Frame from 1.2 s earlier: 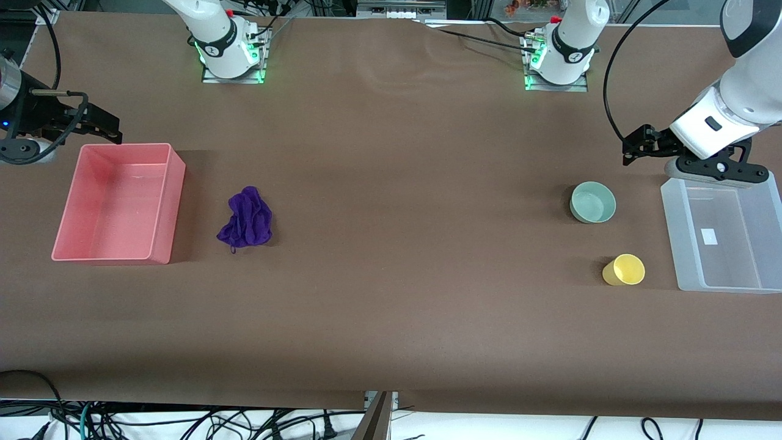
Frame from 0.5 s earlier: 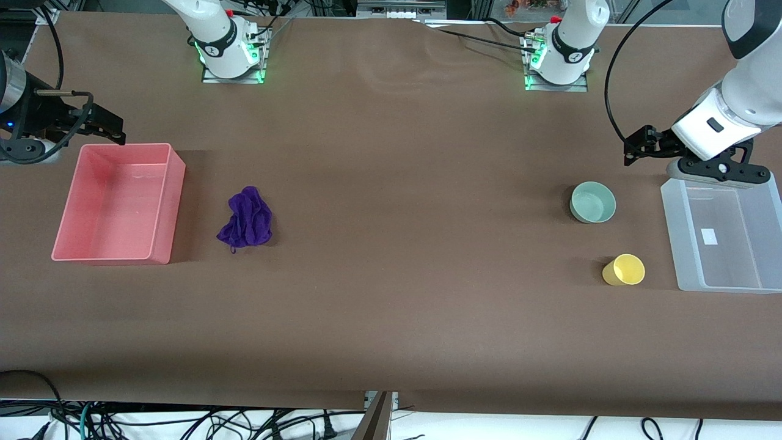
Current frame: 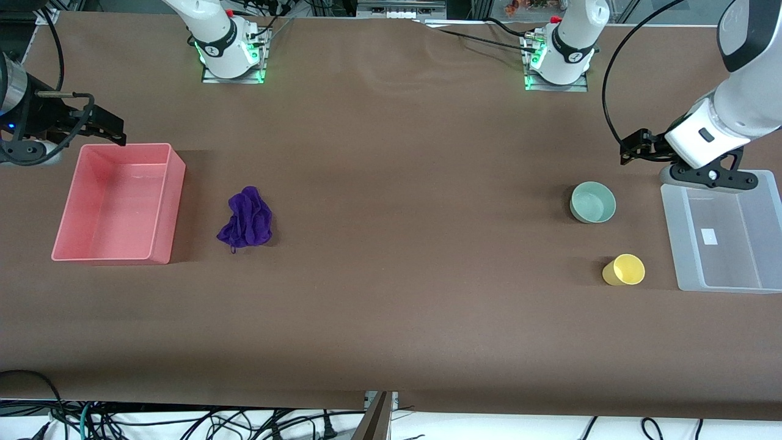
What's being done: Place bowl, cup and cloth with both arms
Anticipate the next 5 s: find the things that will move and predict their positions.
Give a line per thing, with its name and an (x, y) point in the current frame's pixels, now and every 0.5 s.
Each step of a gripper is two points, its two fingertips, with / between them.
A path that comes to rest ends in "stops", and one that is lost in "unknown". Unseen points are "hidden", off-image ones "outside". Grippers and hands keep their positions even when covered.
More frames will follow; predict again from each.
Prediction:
purple cloth: (247, 219) (247, 219) (247, 219) (247, 219) (247, 219) (230, 224) (139, 203) (104, 204) (129, 216) (134, 220) (134, 220)
green bowl: (593, 202) (593, 202) (593, 202) (593, 202) (593, 205) (616, 189) (694, 190) (725, 213) (713, 229) stops
robot's left gripper: (623, 160)/(669, 167) (627, 170)/(667, 174) (604, 202)/(638, 208) (590, 208)/(616, 212) (608, 211)/(611, 212) (634, 197)/(635, 197) (727, 197)/(728, 198) (747, 230)/(748, 231) (737, 234)/(757, 244) (719, 229)/(756, 252) (631, 269)/(659, 283)
robot's right gripper: (69, 142)/(121, 141) (104, 177)/(150, 175) (161, 221)/(200, 218) (221, 236)/(253, 233) (238, 234)/(256, 232) (230, 233)/(232, 233) (123, 206)/(125, 206) (93, 204)/(95, 203) (84, 211)/(105, 205) (55, 195)/(102, 178) (41, 155)/(93, 143)

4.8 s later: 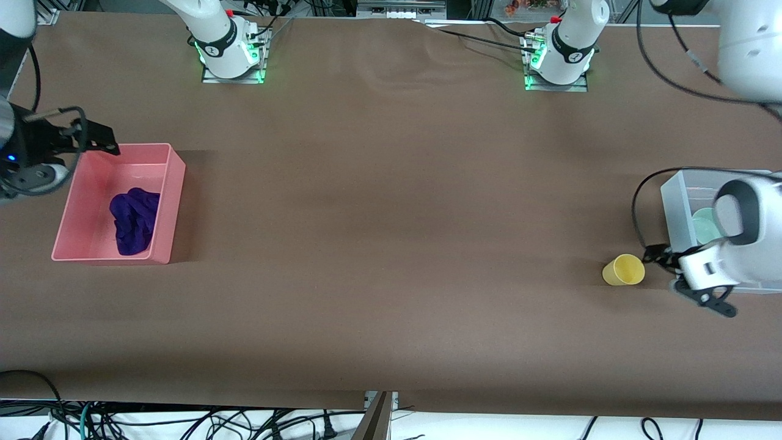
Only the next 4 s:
yellow cup: (624, 270) (624, 270) (668, 248) (733, 218) (722, 224) stops
robot's left gripper: (647, 258)/(680, 275) (628, 273)/(640, 278) (664, 255)/(665, 255) (760, 220)/(761, 221) (739, 228)/(745, 232) (743, 212)/(775, 231) (689, 197)/(726, 214) (651, 169)/(694, 183) (630, 152)/(674, 160)
robot's right gripper: (65, 166)/(115, 150) (16, 148)/(67, 139) (48, 141)/(100, 135) stops

